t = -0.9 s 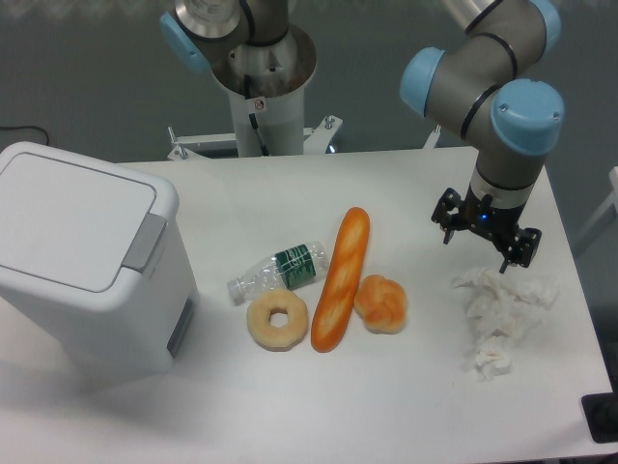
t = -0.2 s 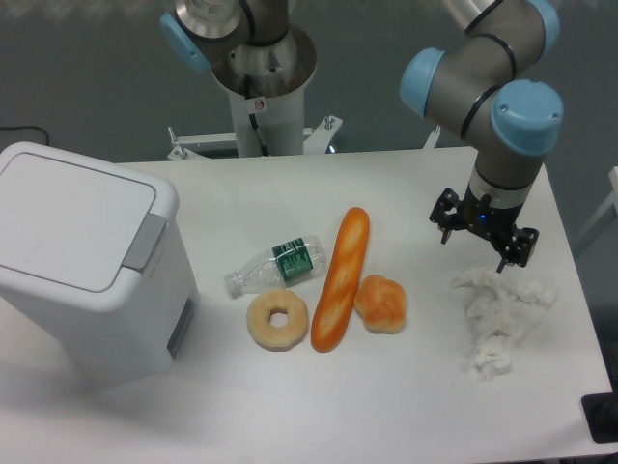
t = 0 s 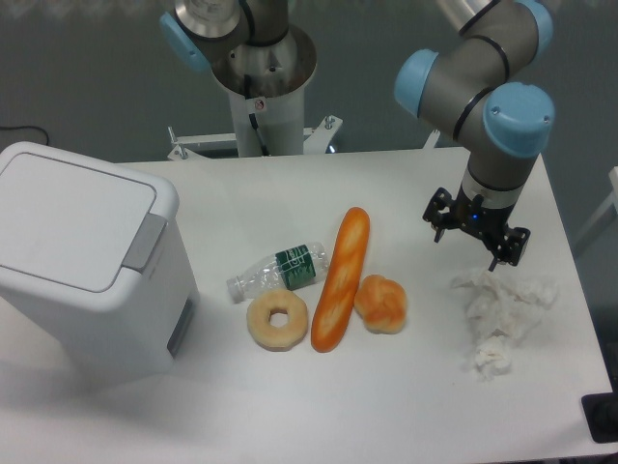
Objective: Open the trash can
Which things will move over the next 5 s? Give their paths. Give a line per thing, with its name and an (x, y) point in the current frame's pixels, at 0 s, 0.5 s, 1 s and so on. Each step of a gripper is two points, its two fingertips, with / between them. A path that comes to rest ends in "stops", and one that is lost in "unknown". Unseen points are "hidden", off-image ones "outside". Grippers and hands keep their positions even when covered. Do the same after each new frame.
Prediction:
white trash can lid: (68, 220) (68, 220) (68, 220) (68, 220) (68, 220) (68, 220) (68, 220) (68, 219) (55, 208) (10, 170) (10, 170)
gripper: (490, 266)/(440, 240) (485, 264)/(433, 240) (396, 265)/(387, 263) (291, 269)/(291, 269) (210, 271)/(210, 271) (160, 257)/(160, 257) (145, 254)/(145, 254) (140, 252)/(140, 252) (142, 249)/(142, 249) (143, 245)/(143, 245) (200, 252)/(171, 245)

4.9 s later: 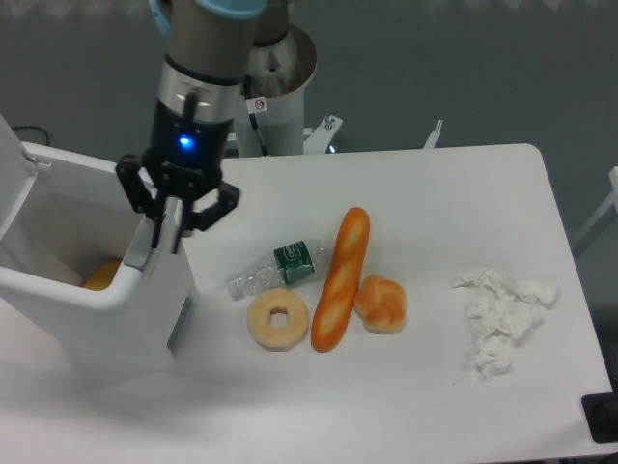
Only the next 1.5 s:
gripper: (172, 249)/(151, 243) (301, 252)/(229, 242) (425, 255)/(359, 250) (501, 250)/(445, 228)

